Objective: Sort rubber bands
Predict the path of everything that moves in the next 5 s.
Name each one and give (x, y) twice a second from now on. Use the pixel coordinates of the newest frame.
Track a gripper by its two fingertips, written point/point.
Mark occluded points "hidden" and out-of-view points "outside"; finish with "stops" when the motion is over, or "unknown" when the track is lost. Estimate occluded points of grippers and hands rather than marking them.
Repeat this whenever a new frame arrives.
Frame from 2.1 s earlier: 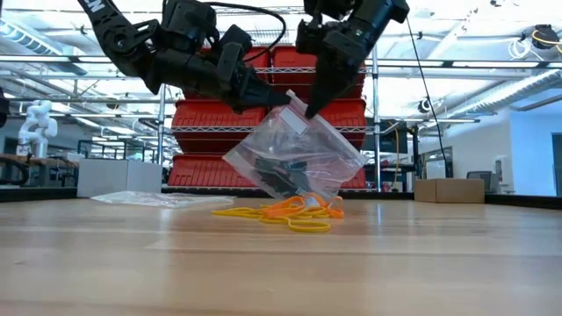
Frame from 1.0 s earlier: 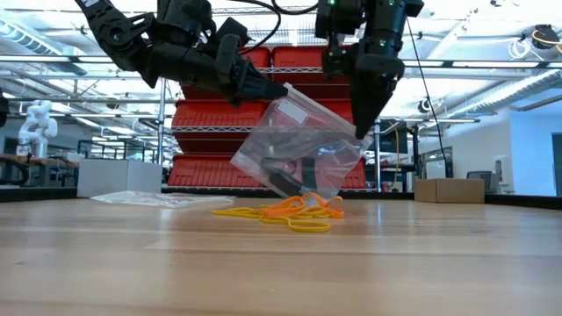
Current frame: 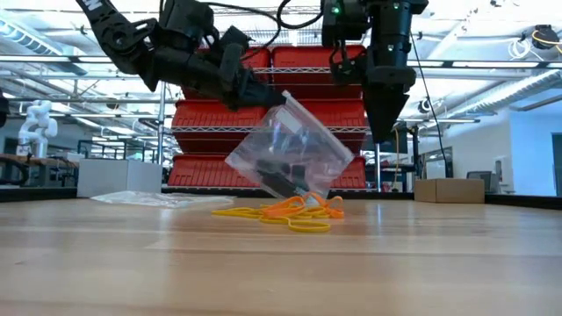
clear zip bag with black rubber bands: (291, 152) (291, 174) (289, 194) (360, 200) (378, 201) (403, 202) (448, 203) (466, 203) (477, 203) stops
robot's left gripper: (283, 103)/(283, 103) (278, 148)/(279, 148) (272, 117)/(276, 114) (243, 119)/(247, 116) (228, 132)/(235, 128) (223, 139)/(230, 136) (223, 139)/(230, 136) (220, 144)/(226, 141) (220, 144)/(226, 142) (210, 159)/(214, 161) (193, 193)/(193, 193)
robot's right gripper: (380, 142)/(378, 142) (324, 165)/(324, 165) (316, 197)/(316, 197) (406, 192)/(406, 192) (362, 154)/(362, 154) (356, 208)/(356, 208) (444, 194)/(444, 194) (449, 205)/(449, 205) (455, 207)/(455, 207) (411, 151)/(411, 151) (374, 140)/(374, 140)

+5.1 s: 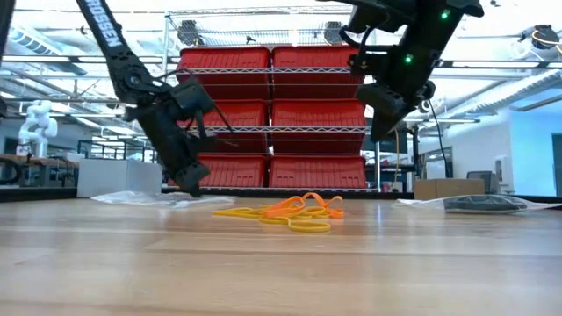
clear zip bag with white label: (162, 198) (227, 200) (253, 201) (280, 202) (307, 203) (305, 178) (306, 122) (301, 119) (299, 116) (298, 118) (297, 122)
empty clear zip bag: (161, 200) (183, 200) (186, 200) (188, 200) stops
robot's left gripper: (200, 198)/(200, 198) (281, 200)/(282, 200) (300, 152)/(301, 152) (246, 102)/(246, 102) (241, 96)/(241, 96) (242, 95)/(242, 95) (246, 83)/(243, 78) (256, 67)/(252, 61) (257, 57)/(257, 57) stops
robot's right gripper: (373, 140)/(373, 140) (373, 140)/(373, 140) (352, 135)/(352, 135) (325, 201)/(326, 191) (323, 208)/(323, 206) (317, 154)/(317, 154) (327, 76)/(327, 76) (325, 73)/(325, 73) (324, 69)/(324, 69) (285, 29)/(288, 33) (265, 56)/(268, 61)

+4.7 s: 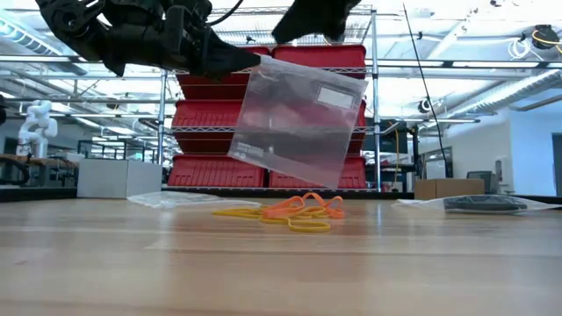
clear zip bag with white label: (298, 120) (297, 124) (295, 127) (295, 128) (296, 128) (295, 127) (294, 127) (291, 129) stops
robot's left gripper: (257, 61)/(257, 61) (257, 61)/(257, 61) (257, 66)/(257, 66) (257, 69)/(257, 69) stops
robot's right gripper: (273, 39)/(276, 44) (262, 63)/(264, 66) (274, 74)/(274, 74) (313, 84)/(313, 84) (343, 94)/(343, 94) (355, 98)/(356, 101) (324, 71)/(326, 74) (304, 84)/(304, 84) (302, 81)/(302, 81) stops

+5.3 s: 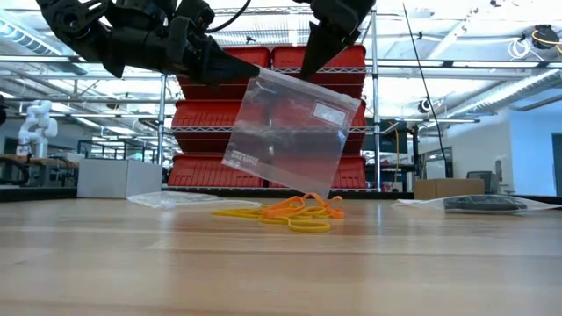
clear zip bag with white label: (291, 131) (287, 132) (276, 133) (275, 136) (274, 137) (264, 137) (260, 136) (244, 132) (253, 129) (278, 130) (286, 140)
empty clear zip bag: (191, 200) (191, 200) (191, 200) (191, 200) (191, 200) (191, 200) (182, 200) (176, 200) stops
robot's right gripper: (302, 78)/(302, 78) (301, 82)/(301, 82) (290, 100)/(290, 100) (285, 113)/(285, 113) (283, 111)/(284, 112) (269, 101)/(274, 103) (255, 127)/(255, 127) (251, 116)/(254, 116) (255, 107)/(266, 112) (293, 35)/(300, 48) (338, 120)/(342, 126)

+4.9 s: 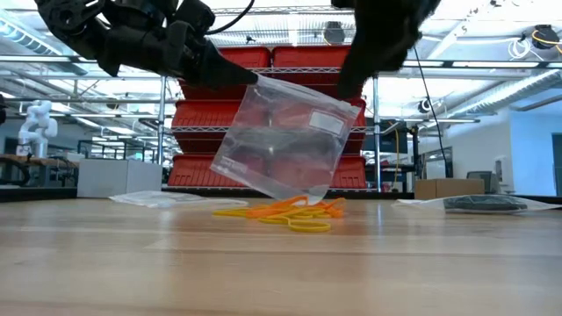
orange rubber band: (326, 205) (326, 205) (325, 206) (328, 201) (324, 139) (286, 62) (299, 75) (292, 90) (285, 105) stops
robot's right gripper: (337, 90)/(340, 100) (334, 186)/(340, 182) (341, 199)/(345, 196) (345, 202)/(345, 201) (338, 113)/(338, 113) (307, 46)/(307, 46) (315, 61)/(315, 61) (313, 88)/(313, 88) (299, 90)/(300, 90) (302, 77)/(306, 80) (354, 120)/(355, 119)

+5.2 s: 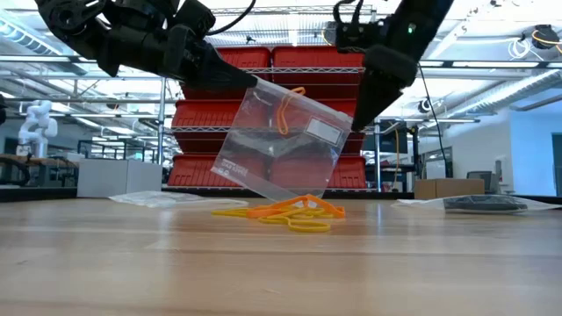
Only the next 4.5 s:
orange rubber band: (288, 110) (290, 125) (292, 140) (290, 149) (285, 155) (279, 161) stops
orange rubber band: (323, 206) (323, 206) (323, 206) (323, 206) (323, 206) (323, 206) (323, 169) (310, 103) (298, 96) (293, 107)
robot's right gripper: (353, 131)/(355, 129) (329, 121)/(329, 121) (329, 105)/(330, 105) (351, 91)/(358, 97) (325, 168)/(340, 166) (322, 216)/(336, 209) (343, 202)/(343, 202) (301, 84)/(301, 84) (293, 102)/(293, 102) (293, 110)/(295, 110)

